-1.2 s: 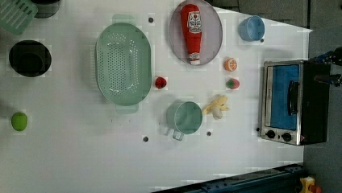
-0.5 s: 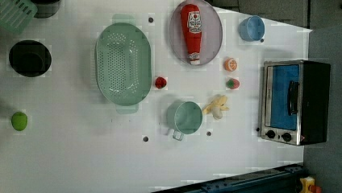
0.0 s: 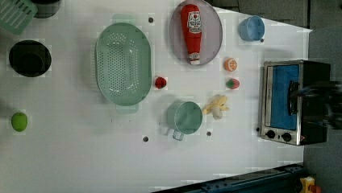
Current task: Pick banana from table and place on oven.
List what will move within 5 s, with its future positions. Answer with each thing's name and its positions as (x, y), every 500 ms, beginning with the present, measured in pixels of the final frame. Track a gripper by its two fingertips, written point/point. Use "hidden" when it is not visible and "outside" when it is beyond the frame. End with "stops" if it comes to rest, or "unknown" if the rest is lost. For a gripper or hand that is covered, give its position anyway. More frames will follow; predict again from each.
peeled banana plush toy: (216, 107) (216, 107) (216, 107) (216, 107) (217, 106) (235, 105) (268, 105) (293, 105) (313, 105) (329, 106) (324, 110)
black two-finger gripper: (291, 94)/(303, 118) (244, 98)/(258, 117) (229, 93)/(241, 110) (211, 98)/(225, 112) (208, 101)/(219, 110) (227, 102)/(237, 108) (261, 100)/(272, 108) (287, 100)/(298, 108) (308, 101)/(318, 108) (325, 102)/(334, 108) (326, 102)/(334, 113)

